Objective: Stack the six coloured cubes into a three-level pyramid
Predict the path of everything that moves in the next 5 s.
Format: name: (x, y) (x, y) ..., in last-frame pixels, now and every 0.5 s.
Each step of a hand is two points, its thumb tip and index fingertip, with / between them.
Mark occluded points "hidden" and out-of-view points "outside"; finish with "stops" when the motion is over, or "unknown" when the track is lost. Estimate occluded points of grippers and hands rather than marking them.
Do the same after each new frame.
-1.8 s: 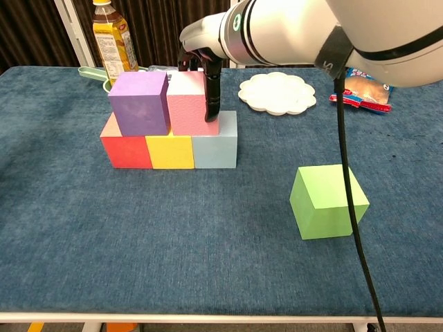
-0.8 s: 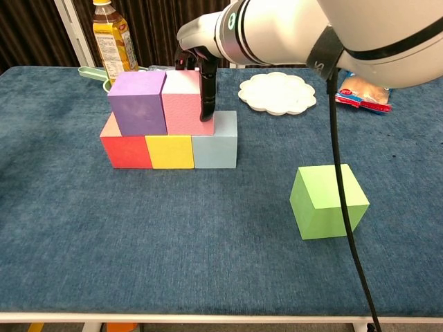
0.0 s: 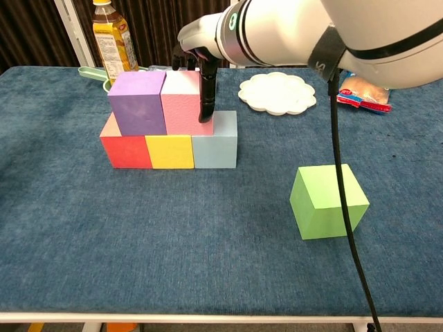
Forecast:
green cube: (328, 201) (328, 201) (328, 201) (328, 201) (328, 201) (327, 202) (334, 146) (274, 37) (193, 40) (157, 43) (155, 48)
five-fingered robot hand: (203, 120)/(175, 71) (235, 91)/(204, 27) (321, 100)/(289, 49) (389, 183)/(337, 122) (376, 210)/(319, 148) (357, 228)/(302, 172) (362, 169)/(311, 107) (304, 50)/(258, 3) (218, 52)/(183, 12) (180, 53)/(149, 16) (176, 59)/(145, 21)

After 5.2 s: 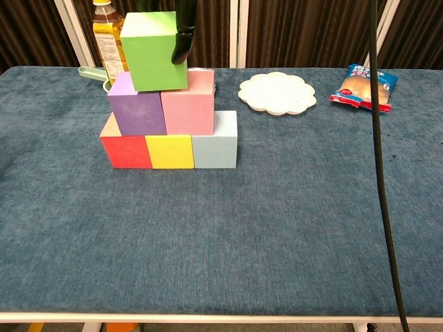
green cube: (156, 50) (154, 52) (153, 53) (152, 54) (150, 55) stops
five-fingered robot hand: (176, 62)/(144, 24) (173, 63)/(143, 26) (172, 64)/(142, 27) (171, 64)/(142, 29) (168, 66)/(141, 30) (178, 60)/(155, 16) (176, 61)/(162, 19) (167, 61)/(157, 24) (159, 56)/(152, 22) (157, 57)/(151, 24) (159, 59)/(153, 27)

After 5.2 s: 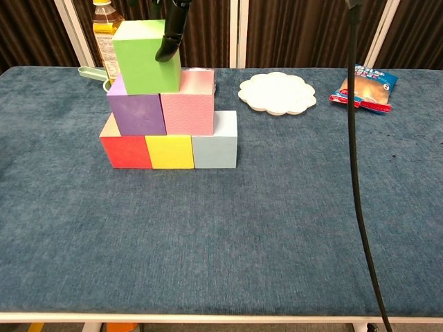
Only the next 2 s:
five-fingered robot hand: (160, 58)/(154, 27) (157, 56)/(142, 25) (157, 55)/(136, 25) (161, 59)/(146, 27) (162, 62)/(155, 28)

